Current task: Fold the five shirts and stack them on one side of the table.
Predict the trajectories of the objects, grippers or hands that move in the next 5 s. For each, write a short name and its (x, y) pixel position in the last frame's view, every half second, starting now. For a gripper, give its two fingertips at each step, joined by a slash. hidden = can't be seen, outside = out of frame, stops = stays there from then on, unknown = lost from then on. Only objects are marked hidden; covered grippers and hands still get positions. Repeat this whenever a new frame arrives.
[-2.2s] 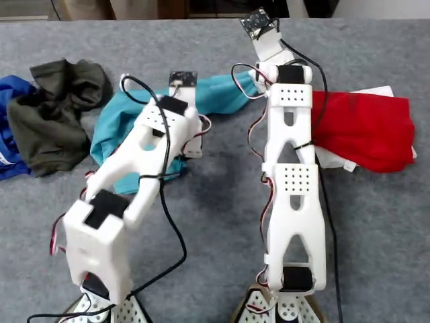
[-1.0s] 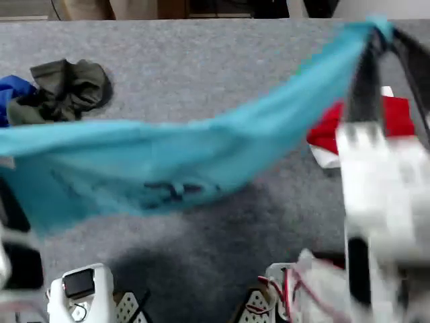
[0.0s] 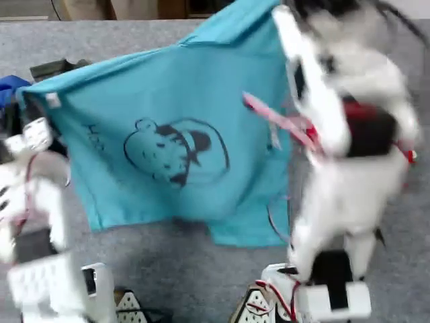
teal printed T-shirt: (185, 135) (187, 135) (188, 143) (193, 164) (193, 168) (193, 171) (195, 173) (193, 174) (190, 175) (189, 174) (186, 170)
left gripper: (17, 92)/(23, 94) (65, 67)/(70, 68) (79, 87)/(83, 88) (84, 141)/(89, 143) (82, 170)/(87, 172) (84, 192)/(88, 193) (90, 213)/(97, 213) (85, 209)/(103, 203) (72, 173)/(91, 160) (83, 163)/(97, 151) (74, 165)/(78, 162)
right gripper: (288, 0)/(282, 1) (243, 16)/(239, 19) (253, 53)/(249, 56) (263, 103)/(258, 106) (270, 155)/(265, 157) (275, 199)/(271, 201) (283, 216)/(278, 220) (286, 208)/(276, 214) (283, 158)/(271, 165) (262, 117)/(250, 123) (268, 111)/(263, 115)

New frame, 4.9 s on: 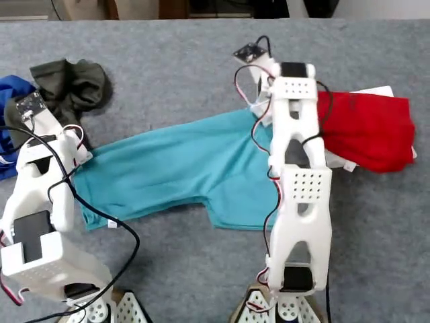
teal printed T-shirt: (186, 170) (185, 170) (185, 170) (185, 170) (185, 169) (186, 169) (186, 169) (185, 168) (181, 166) (176, 163) (175, 163)
left gripper: (75, 165)/(79, 162) (72, 164)/(76, 161) (72, 166)/(78, 161) (78, 176)/(90, 164) (80, 180)/(93, 168) (82, 183)/(97, 172) (84, 186)/(99, 175) (81, 186)/(95, 173) stops
right gripper: (269, 112)/(264, 115) (263, 109)/(258, 113) (262, 103)/(256, 107) (273, 93)/(263, 101) (259, 137)/(253, 147) (246, 180)/(243, 192) (235, 215)/(235, 227) (235, 214)/(234, 220) (224, 182)/(223, 188) (210, 143)/(210, 149) (222, 142)/(219, 151)

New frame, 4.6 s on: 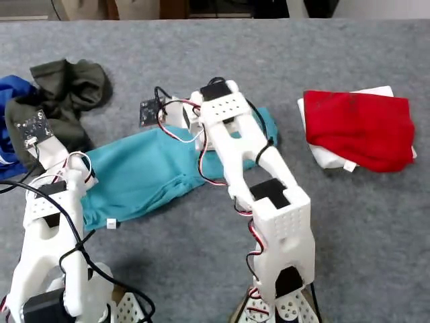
teal printed T-shirt: (175, 162) (175, 163) (175, 163) (175, 164) (177, 164) (196, 155) (221, 151) (223, 151) stops
left gripper: (79, 184)/(93, 172) (78, 187)/(93, 176) (77, 189)/(94, 180) (77, 191)/(95, 184) (97, 184)/(102, 182) (150, 157)/(155, 158) (208, 139)/(214, 141) (187, 116)/(197, 118) (165, 93)/(181, 95) (146, 98)/(163, 99) (128, 120)/(144, 120)
right gripper: (208, 135)/(207, 141) (226, 144)/(222, 153) (243, 154)/(237, 165) (261, 164)/(253, 176) (264, 163)/(255, 174) (299, 122)/(286, 132) (355, 108)/(340, 115) (317, 110)/(303, 119) (279, 112)/(267, 122) (264, 118)/(253, 131) (264, 127)/(255, 142)

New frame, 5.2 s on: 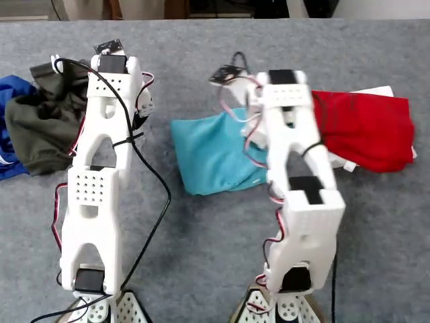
left gripper: (120, 129)/(136, 128) (134, 131)/(150, 131) (164, 152)/(179, 159) (162, 145)/(168, 147) (163, 141)/(169, 143) (164, 138)/(170, 139) (164, 135)/(169, 136) (157, 135)/(166, 134) (146, 136)/(163, 130) stops
right gripper: (264, 131)/(255, 147) (318, 131)/(304, 149) (274, 107)/(263, 115) (260, 113)/(255, 117) (267, 128)/(261, 132) (273, 143)/(268, 147) (280, 145)/(274, 149) (281, 147)/(269, 152) (278, 164)/(258, 167) (261, 157)/(242, 163) (258, 149)/(250, 152)

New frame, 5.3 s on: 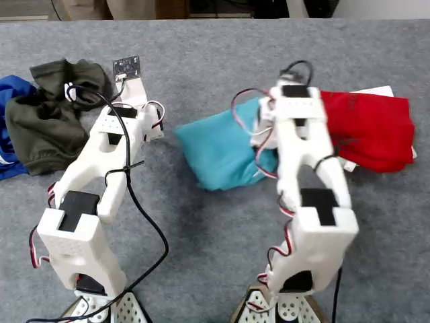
teal printed T-shirt: (232, 143) (333, 101) (373, 127) (376, 132) stops
dark olive shirt: (57, 114) (57, 114) (57, 114) (57, 114) (59, 113) (62, 112) (139, 150) (188, 186) (200, 200) (200, 197) (203, 180)
left gripper: (144, 137)/(162, 129) (144, 137)/(162, 129) (144, 137)/(162, 129) (130, 128)/(149, 120) (25, 127)/(50, 110) (42, 125)/(47, 123) (144, 171)/(149, 173) (143, 175)/(177, 154) (56, 166)/(98, 129) (60, 182)/(89, 150) (58, 177)/(80, 154)
right gripper: (269, 139)/(262, 143) (372, 101)/(366, 102) (415, 122)/(410, 122) (428, 120)/(420, 112) (418, 103)/(408, 92) (407, 94)/(398, 83) (407, 92)/(398, 82) (362, 92)/(351, 87) (269, 142)/(254, 147) (219, 206)/(206, 214) (232, 169)/(226, 173)

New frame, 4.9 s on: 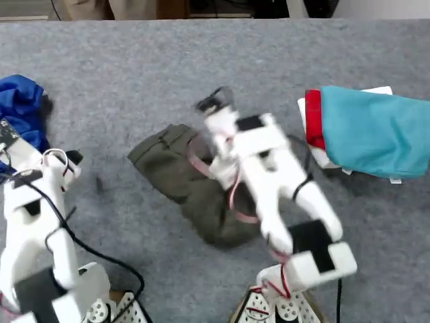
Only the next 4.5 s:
dark olive shirt: (202, 184) (209, 167) (214, 154) (211, 154) (203, 152) (140, 177) (137, 177) (186, 155) (191, 154) (191, 154)
left gripper: (58, 178)/(81, 154) (57, 175)/(80, 152) (56, 174)/(79, 151) (56, 174)/(79, 151) (51, 172)/(74, 150) (19, 186)/(36, 167) (4, 194)/(20, 176) (15, 191)/(36, 173) (40, 188)/(63, 168) (26, 189)/(48, 168)
right gripper: (230, 177)/(226, 180) (239, 138)/(229, 144) (239, 113)/(226, 123) (215, 138)/(206, 146) (207, 122)/(202, 126) (130, 129)/(126, 134) (155, 126)/(150, 130) (253, 112)/(247, 115) (276, 115)/(266, 122) (214, 148)/(208, 161)

